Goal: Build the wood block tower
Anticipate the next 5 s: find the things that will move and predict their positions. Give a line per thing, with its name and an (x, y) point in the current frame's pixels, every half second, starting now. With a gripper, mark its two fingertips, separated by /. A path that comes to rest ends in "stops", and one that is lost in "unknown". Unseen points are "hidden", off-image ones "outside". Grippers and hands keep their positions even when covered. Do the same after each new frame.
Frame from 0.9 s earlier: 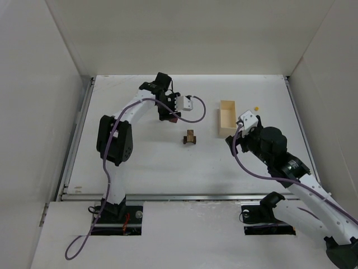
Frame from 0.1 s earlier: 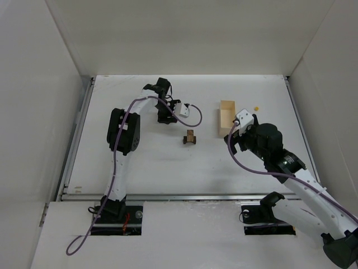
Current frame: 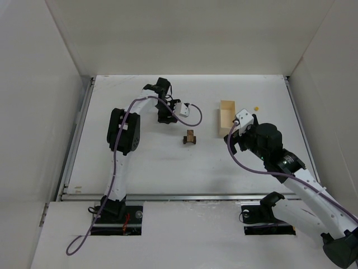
robot's left gripper: (171, 114)/(170, 123) (176, 116)/(174, 124) (176, 116)/(175, 124) (175, 118)/(174, 122) (174, 112)/(175, 116) (186, 109)/(187, 114) (193, 123)/(193, 128) (191, 128)/(192, 133) stops
robot's right gripper: (224, 139)/(241, 126) (223, 140)/(240, 126) (223, 140)/(240, 126) (223, 140)/(240, 126) (225, 138)/(242, 125) (230, 137)/(249, 124) (237, 139)/(257, 128) stops

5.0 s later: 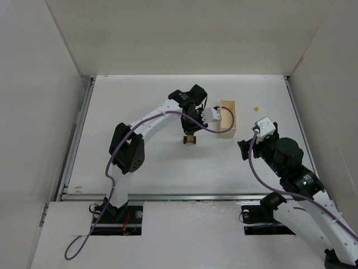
robot's left gripper: (191, 129)/(192, 134) (191, 129)/(192, 134) (191, 130)/(192, 135) (191, 130)/(192, 135) (191, 130)/(192, 135) (191, 130)/(192, 135) (191, 128)/(192, 136) (193, 123)/(195, 133) (147, 86)/(165, 97) (95, 102)/(117, 99) (94, 101)/(116, 97)
robot's right gripper: (237, 141)/(257, 129) (237, 141)/(257, 130) (237, 142)/(257, 130) (237, 142)/(257, 130) (237, 142)/(257, 130) (237, 142)/(257, 130) (237, 142)/(257, 130) (237, 142)/(257, 130) (245, 134)/(267, 128) (262, 123)/(286, 126) (269, 123)/(292, 130)

